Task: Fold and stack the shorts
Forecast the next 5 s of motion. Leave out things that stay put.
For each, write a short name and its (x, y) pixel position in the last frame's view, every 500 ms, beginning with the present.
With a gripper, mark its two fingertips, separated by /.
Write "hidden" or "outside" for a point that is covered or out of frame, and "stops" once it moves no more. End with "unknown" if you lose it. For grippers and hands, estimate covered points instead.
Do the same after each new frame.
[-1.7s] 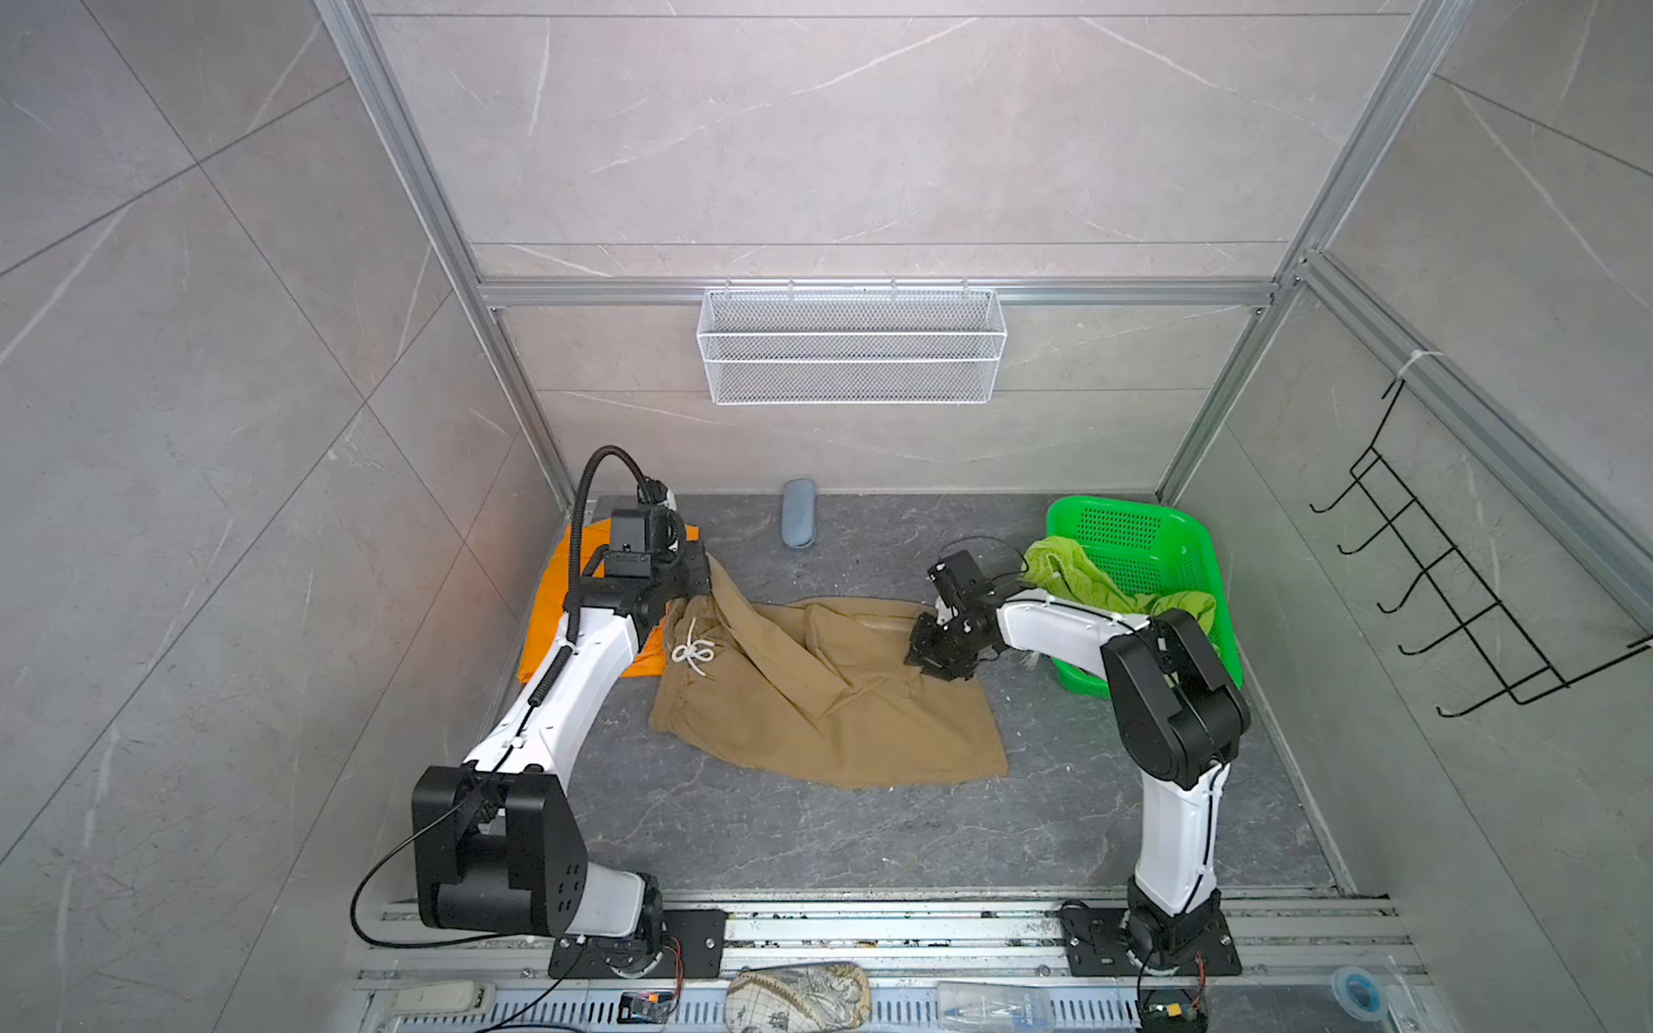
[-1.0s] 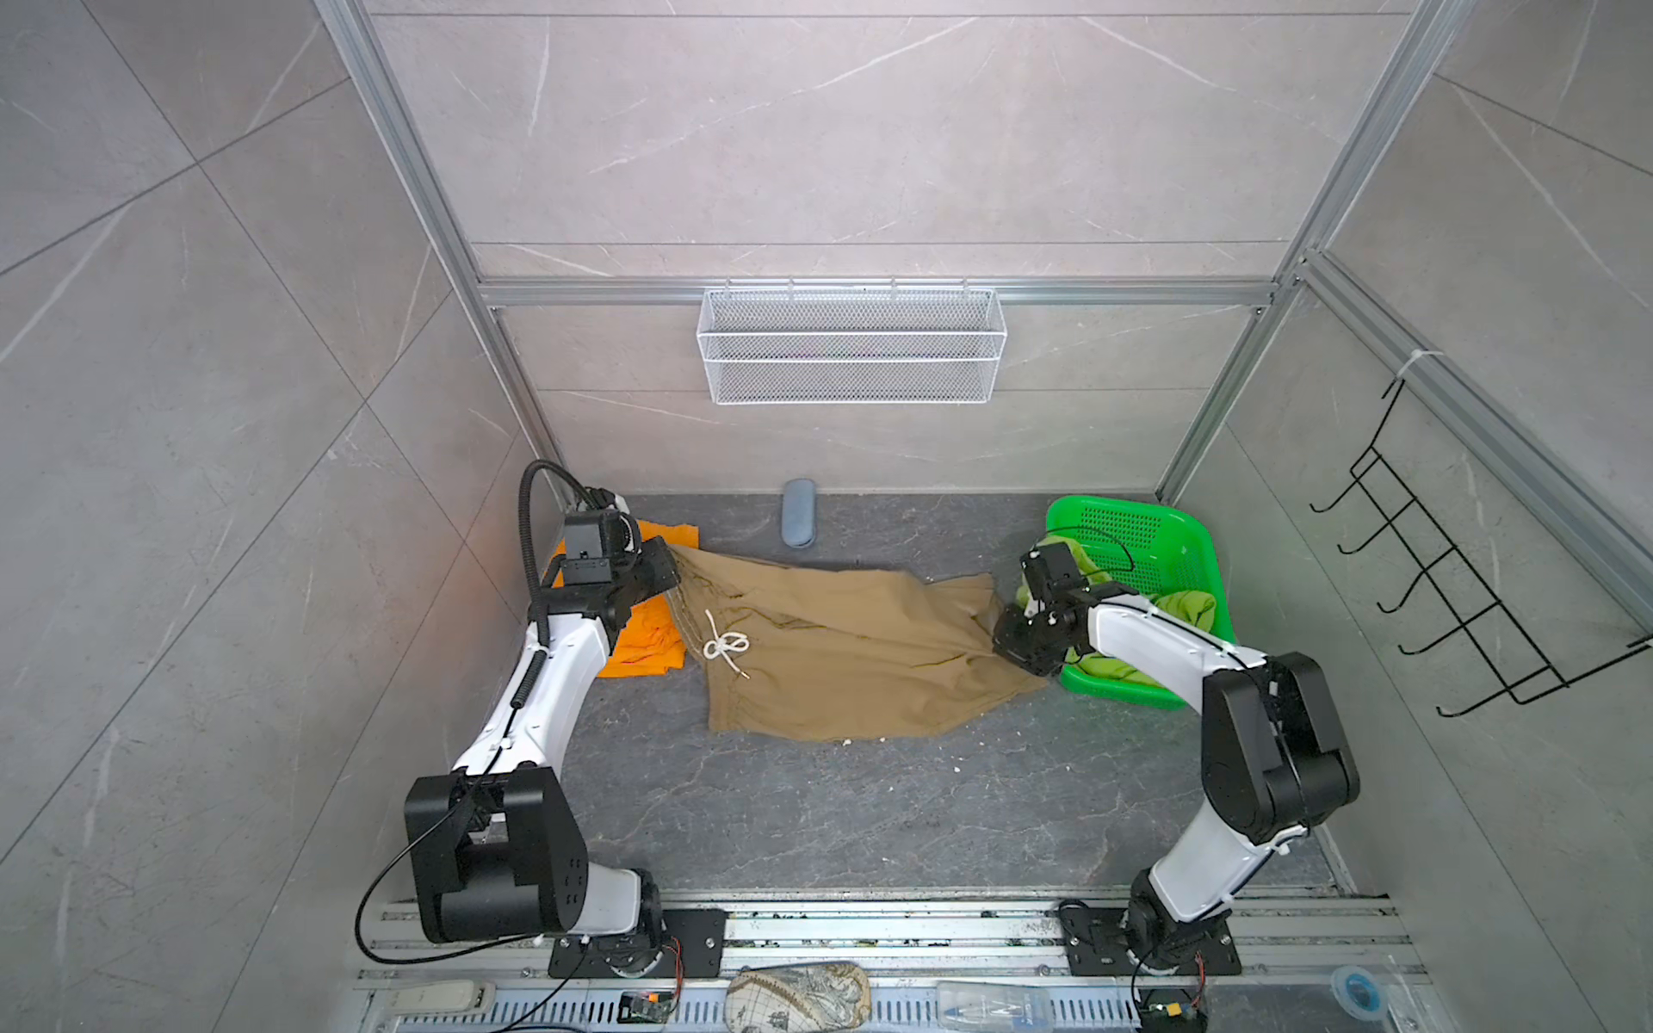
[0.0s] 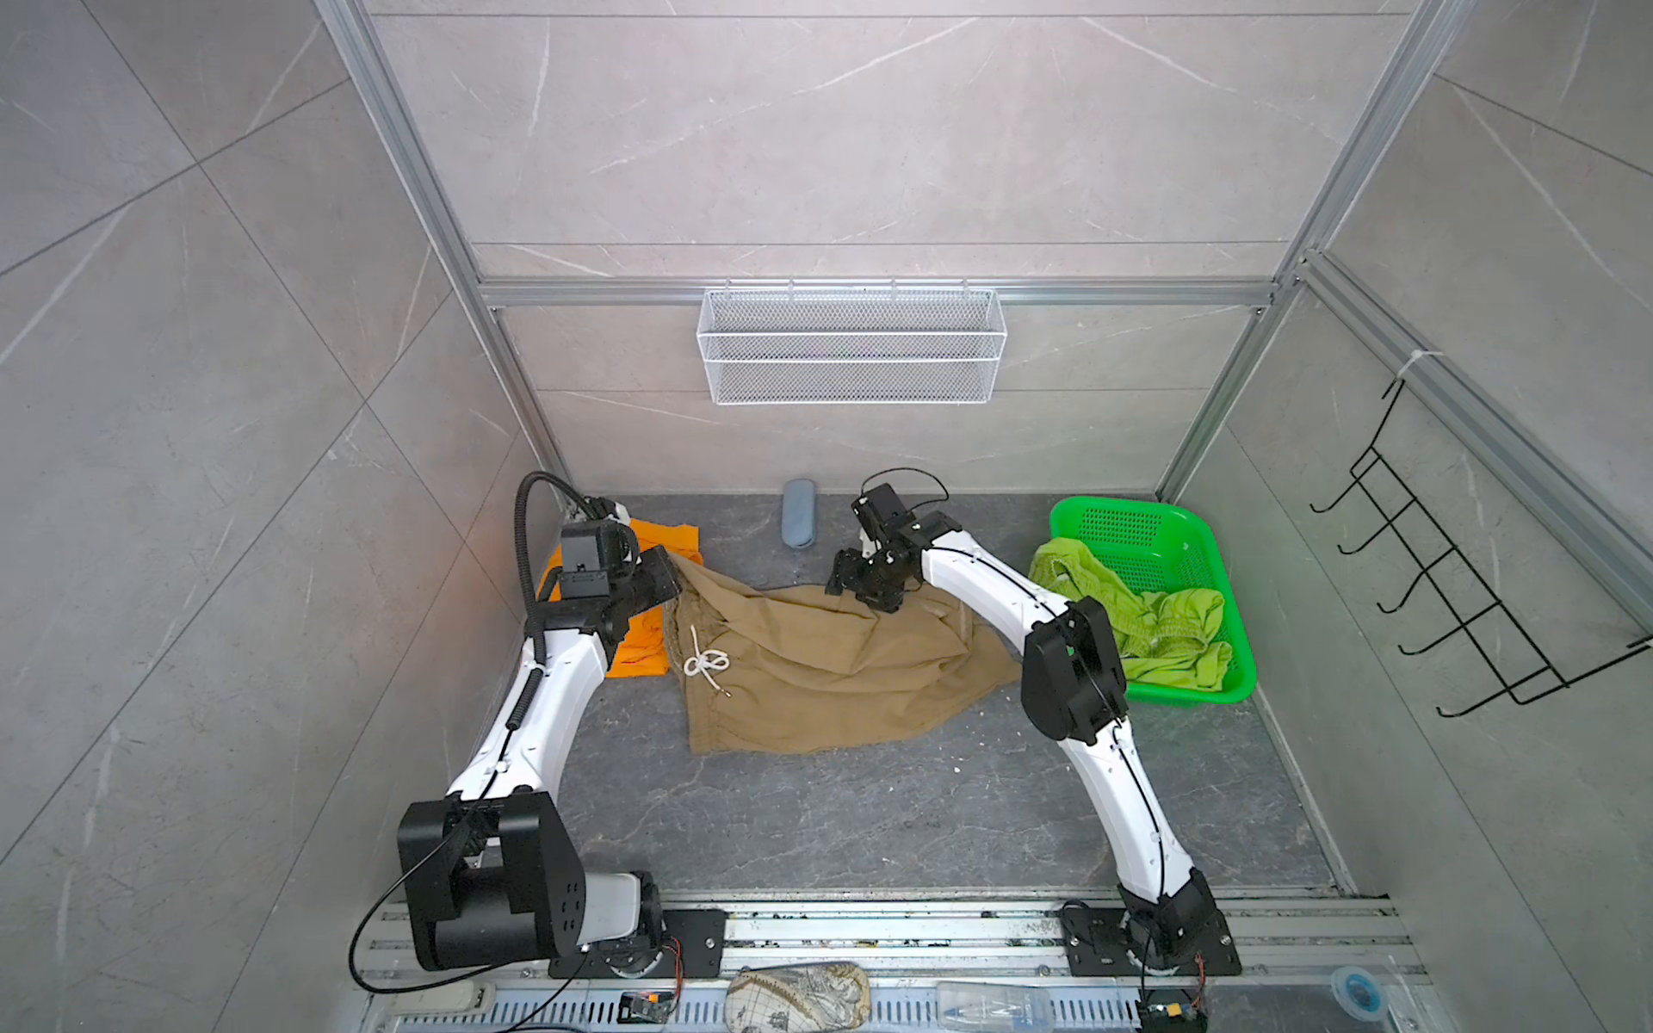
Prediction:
tan drawstring shorts: (832, 661) (830, 652) (825, 661) (816, 664) (817, 659) (824, 649) (842, 603) (881, 481) (891, 473) (873, 666) (868, 602)
robot's left gripper: (665, 569)/(667, 568) (655, 569)/(656, 568) (663, 574)/(664, 574) (659, 583)/(660, 583) (660, 583)/(660, 582) (658, 581)/(659, 580) (647, 512)/(648, 511) (626, 411)/(628, 410) (543, 352)/(545, 351) (693, 551)/(695, 550) (687, 518)/(688, 517)
robot's right gripper: (828, 590)/(863, 602) (900, 564)/(902, 564) (951, 662)/(959, 665) (935, 654)/(974, 675) (940, 664)/(966, 682) (951, 625)/(953, 627) (998, 489)/(1001, 491) (1107, 336)/(1109, 337) (1295, 261)/(1297, 262) (1021, 449)/(1023, 451) (1036, 433)/(1037, 434)

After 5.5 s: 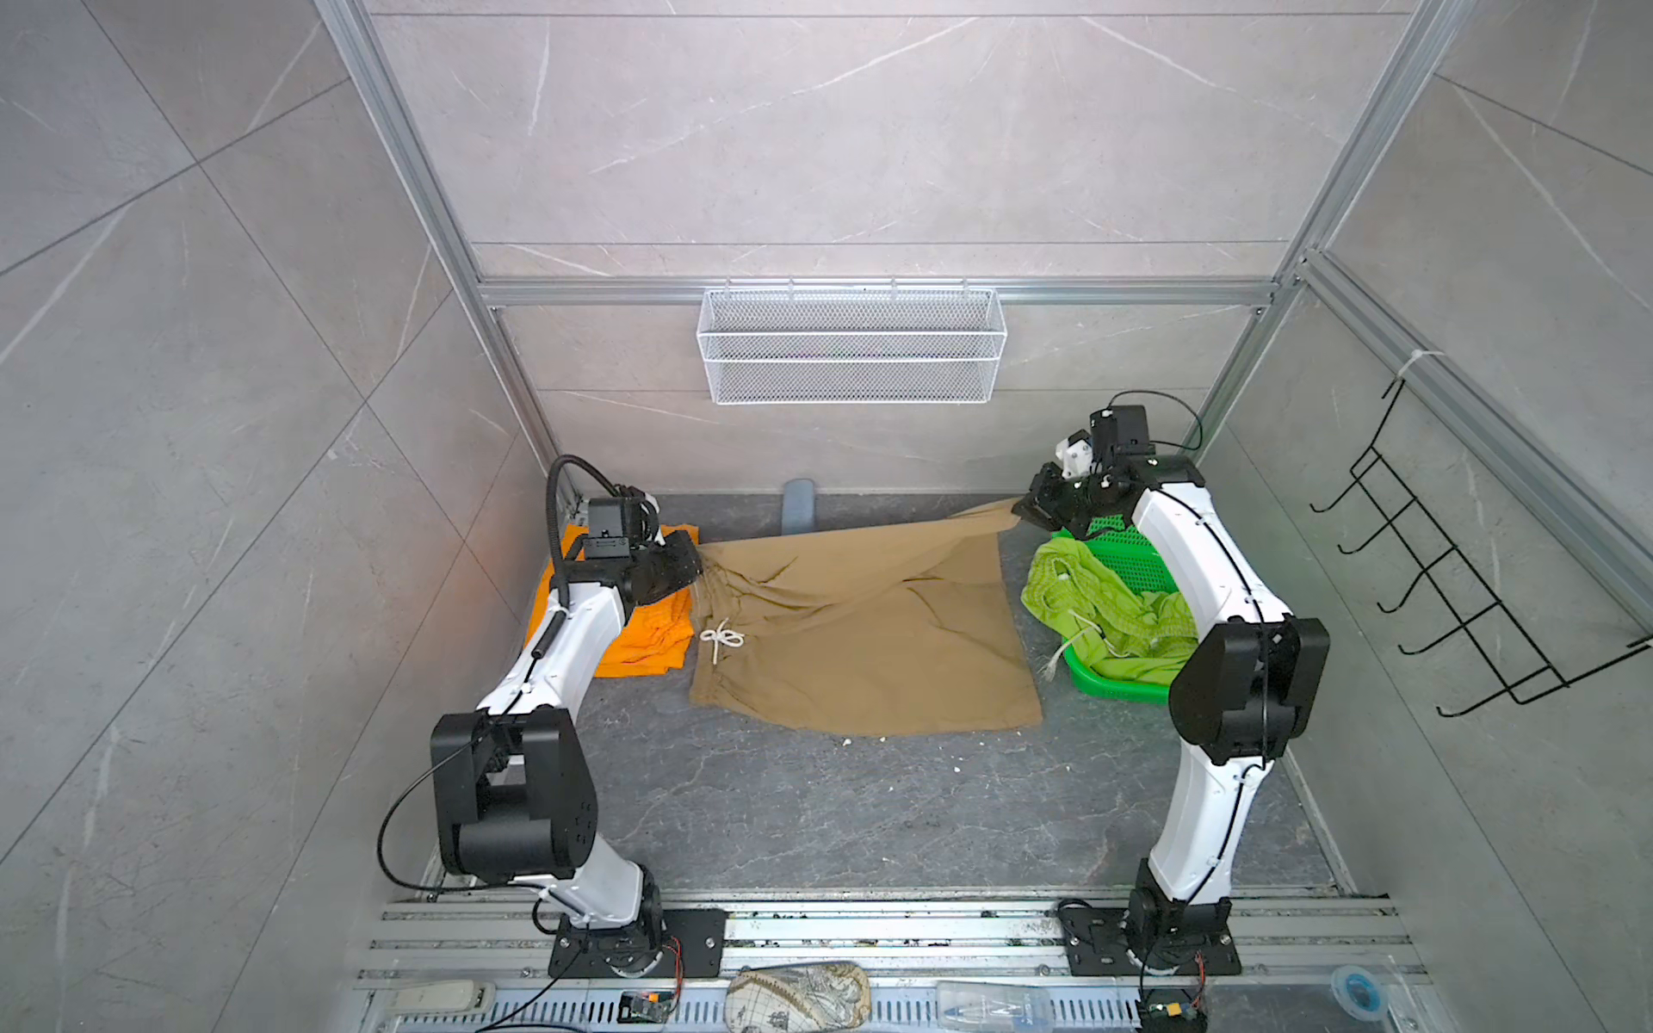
tan drawstring shorts: (868, 625) (875, 609) (875, 611) (881, 613) (881, 646) (881, 651) (881, 653) stops
robot's left gripper: (692, 561)/(693, 561) (701, 528)/(702, 527) (687, 558)/(691, 555) (692, 571)/(698, 565) (686, 628)/(696, 616) (671, 694)/(703, 652) (656, 663)/(693, 616) (736, 684)/(772, 641) (720, 709)/(757, 665) (693, 711)/(734, 668) (734, 662)/(784, 634)
robot's right gripper: (1016, 509)/(1018, 510) (1020, 403)/(1021, 405) (999, 509)/(1000, 510) (1009, 448)/(1011, 449) (1017, 602)/(1019, 604) (1024, 693)/(1026, 695) (1029, 700)/(1031, 701) (1034, 722)/(1036, 724) (1036, 731)/(1038, 732) (1026, 706)/(1072, 730) (962, 664)/(1017, 688)

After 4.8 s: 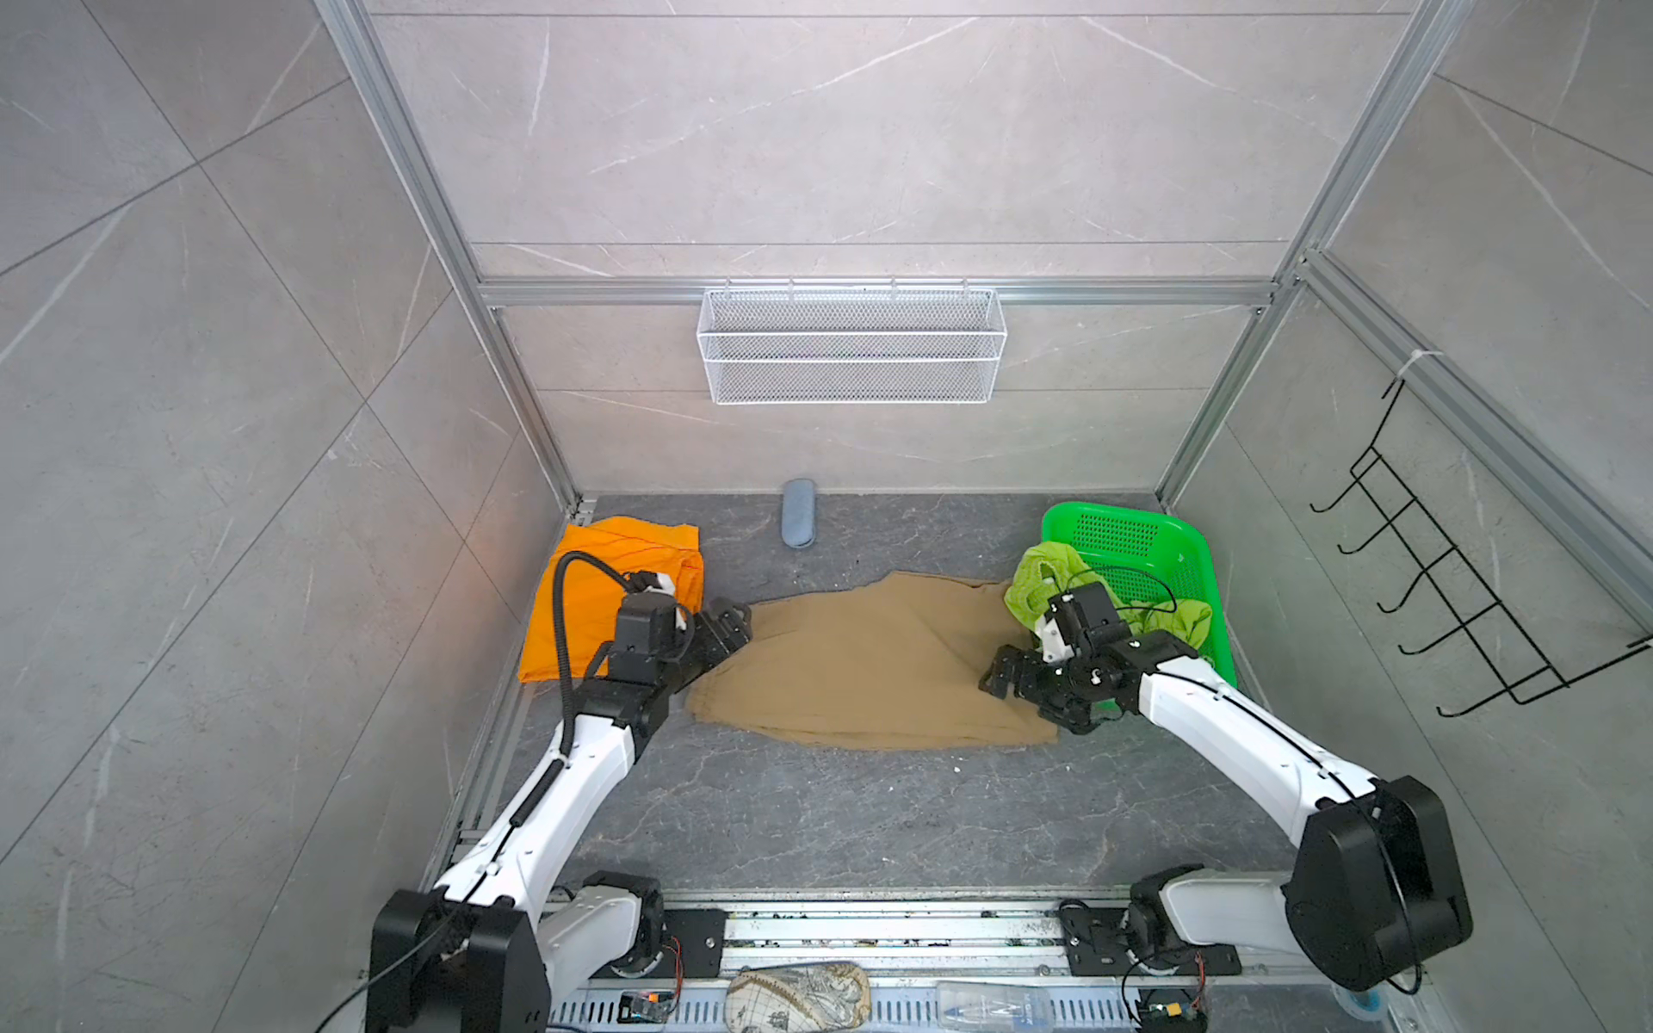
lime green shorts: (1103, 617) (1117, 620) (1132, 622) (1147, 625) stops
robot's left gripper: (703, 647)/(749, 613) (740, 689)/(791, 661) (709, 687)/(767, 665) (648, 675)/(711, 653) (657, 718)/(715, 691) (693, 698)/(721, 685) (711, 686)/(714, 685) (706, 643)/(710, 641) (723, 625)/(727, 624) stops
robot's right gripper: (981, 686)/(1038, 712) (964, 639)/(1021, 659) (990, 633)/(1049, 653) (953, 643)/(1016, 644) (955, 630)/(1027, 615) (966, 619)/(1041, 607) (942, 650)/(1011, 637) (882, 642)/(945, 650) (798, 592)/(848, 618) (774, 580)/(818, 607) (799, 577)/(847, 603)

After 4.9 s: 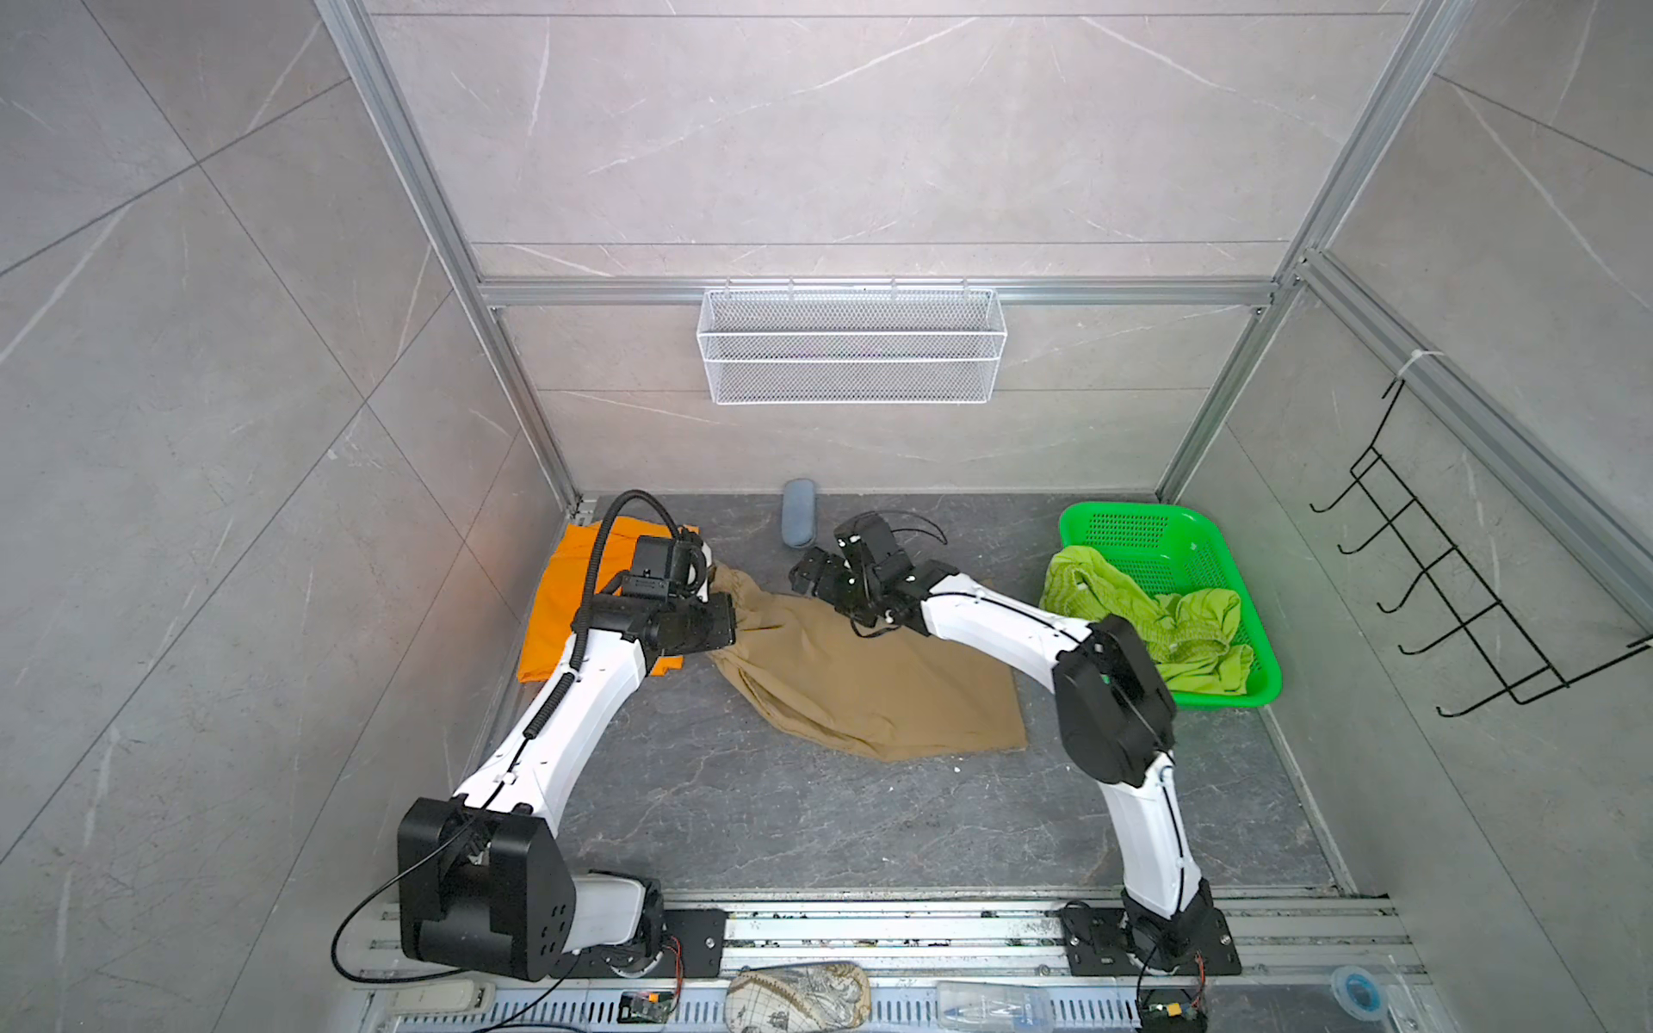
robot's left gripper: (725, 625)/(729, 625) (725, 631)/(729, 630) (727, 639)/(731, 638) (733, 631)/(736, 630) (732, 637)/(736, 636) (735, 633)/(739, 632) (773, 601)/(777, 601) (806, 608)/(810, 609) (810, 597)/(814, 599) (800, 619)/(804, 620) (768, 606)/(773, 607)
robot's right gripper: (790, 576)/(839, 601) (782, 693)/(834, 712) (798, 637)/(846, 657) (805, 632)/(854, 653) (777, 599)/(822, 625) (787, 585)/(829, 612) (896, 587)/(939, 621) (925, 624)/(970, 657) (882, 674)/(929, 703) (811, 708)/(855, 738) (856, 664)/(899, 695)

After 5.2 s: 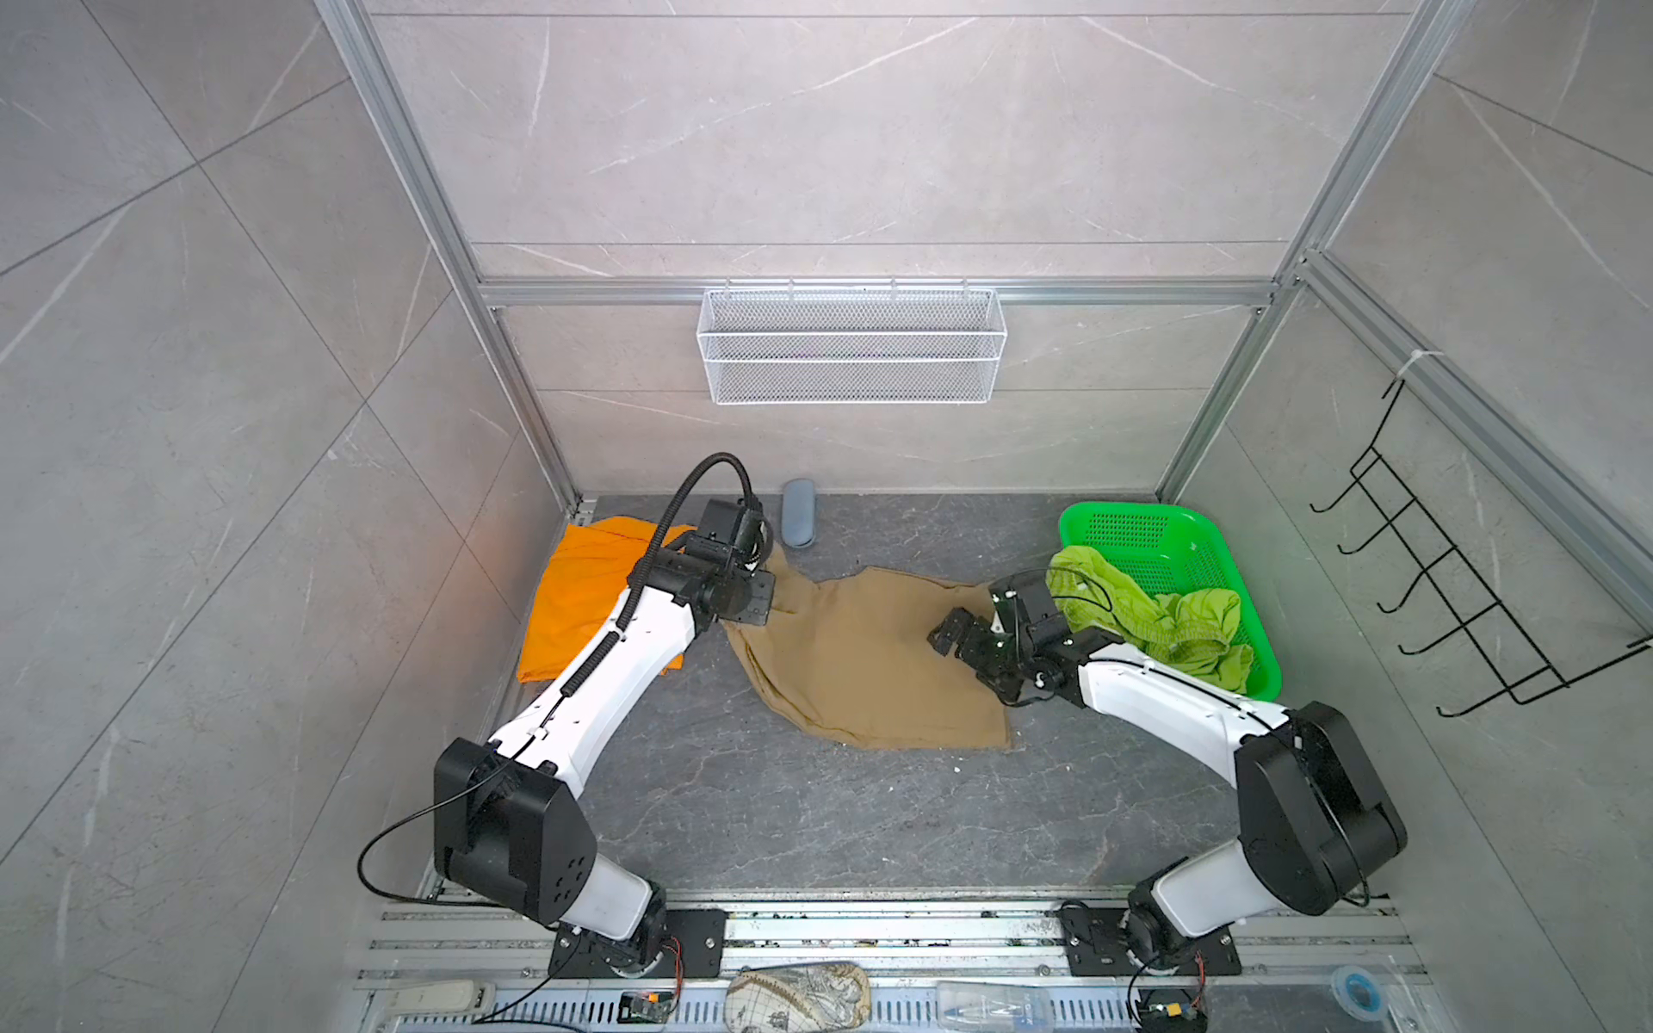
robot's left gripper: (742, 594)/(747, 595) (718, 575)/(722, 576) (781, 576)/(784, 578) (859, 606)/(863, 608) (875, 622)/(885, 626) (859, 603)/(919, 617) (798, 632)/(857, 625) (793, 701)/(847, 679) (783, 741)/(836, 716) (778, 684)/(835, 667) (790, 617)/(835, 589)
robot's right gripper: (928, 638)/(975, 672) (933, 659)/(987, 685) (911, 654)/(962, 681) (900, 645)/(947, 676) (911, 647)/(956, 680) (930, 644)/(974, 680) (907, 659)/(956, 687) (901, 640)/(923, 651) (891, 592)/(900, 596) (882, 598)/(933, 615) (872, 630)/(914, 654)

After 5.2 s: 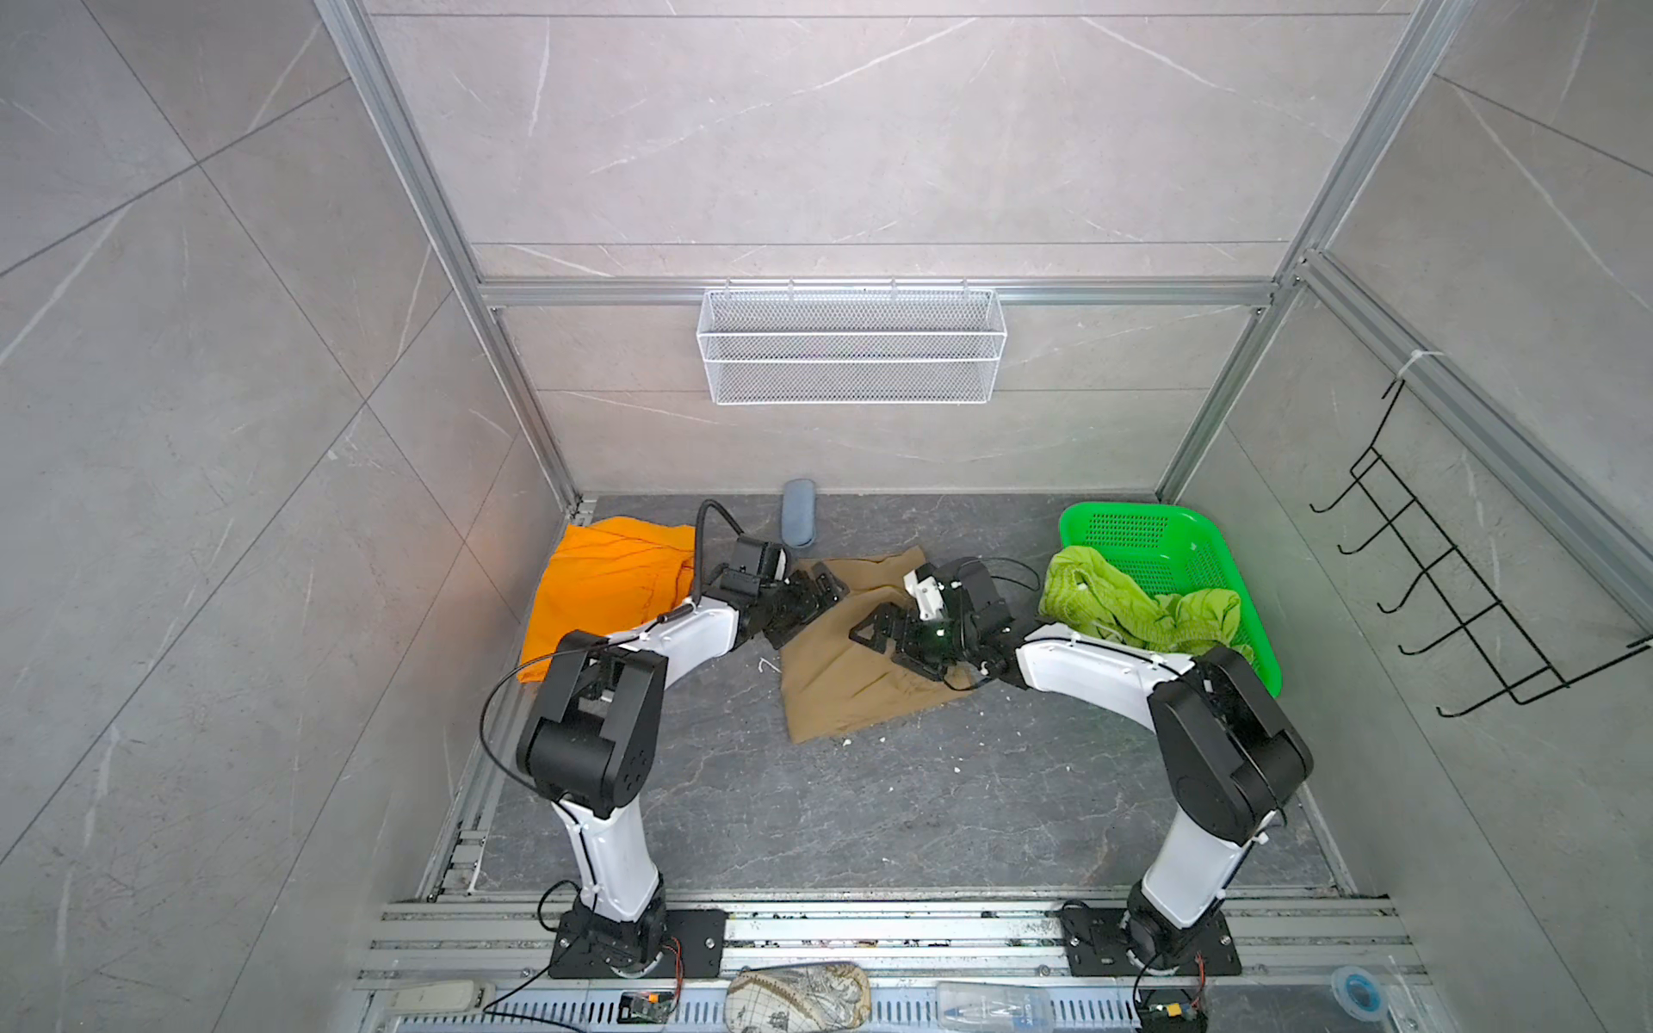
tan drawstring shorts: (868, 646) (868, 646) (876, 648) (878, 648) (872, 648) (828, 644) (763, 630) (701, 609) (658, 595) stops
robot's left gripper: (806, 622)/(847, 590) (794, 630)/(830, 594) (786, 606)/(832, 583) (776, 655)/(820, 640) (806, 656)/(808, 656) (760, 638)/(761, 638) (699, 596)/(699, 596) (643, 558)/(644, 558) (595, 549)/(596, 550) (573, 552)/(574, 553) (589, 538)/(590, 538)
robot's right gripper: (851, 635)/(892, 657) (873, 658)/(911, 682) (906, 630)/(955, 642) (926, 636)/(979, 645) (945, 630)/(1001, 638) (948, 632)/(1004, 640) (903, 631)/(960, 627) (872, 609)/(935, 587) (853, 583)/(919, 546) (893, 541)/(967, 517) (895, 547)/(967, 523)

